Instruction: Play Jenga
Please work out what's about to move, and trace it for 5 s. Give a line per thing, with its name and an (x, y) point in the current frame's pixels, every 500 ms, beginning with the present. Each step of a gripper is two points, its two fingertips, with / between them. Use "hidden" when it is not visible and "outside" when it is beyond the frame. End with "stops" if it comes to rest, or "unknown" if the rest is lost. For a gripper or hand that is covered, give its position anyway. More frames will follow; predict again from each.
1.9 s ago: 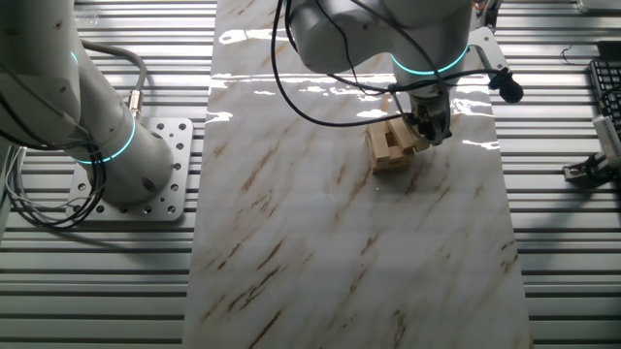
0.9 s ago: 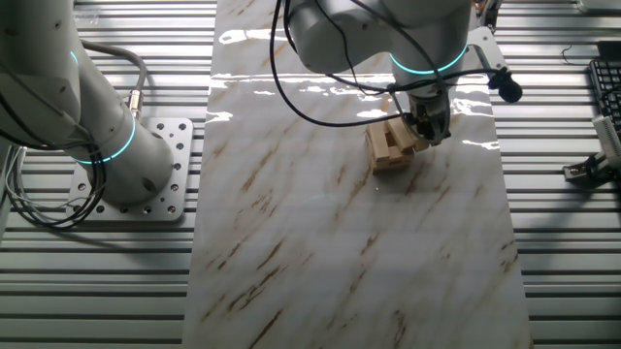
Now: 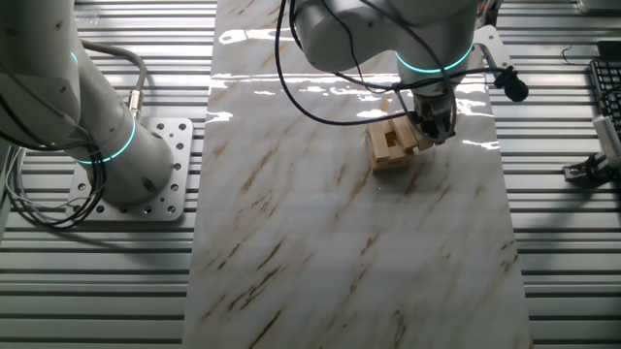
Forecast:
wooden Jenga block: (417, 136) (419, 135) (420, 135) (421, 135) (422, 134) (423, 134) (425, 133) (427, 132) stops
wooden Jenga block: (405, 133) (407, 132) (408, 132) (408, 132) (410, 131) (412, 131) (414, 130) (415, 129) stops
wooden Jenga block: (419, 133) (421, 132) (422, 132) (423, 132) (424, 131) (425, 131) (427, 130) (430, 129) (432, 129) stops
gripper: (429, 129)/(433, 138) (432, 128)/(436, 137) (433, 127)/(437, 137) (433, 128)/(437, 137) (434, 127)/(438, 136) (435, 127)/(439, 136) (437, 126)/(441, 135) (439, 126)/(443, 135) (441, 124)/(445, 134) stops

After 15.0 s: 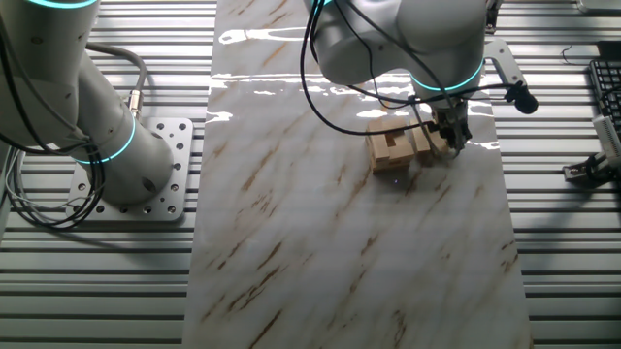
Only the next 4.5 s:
gripper: (446, 127)/(454, 143) (448, 126)/(456, 141) (454, 120)/(462, 136) (454, 117)/(461, 133) (450, 114)/(454, 125) (442, 119)/(445, 127) (443, 118)/(446, 126) (441, 117)/(444, 126) (438, 119)/(441, 127) (437, 120)/(440, 129)

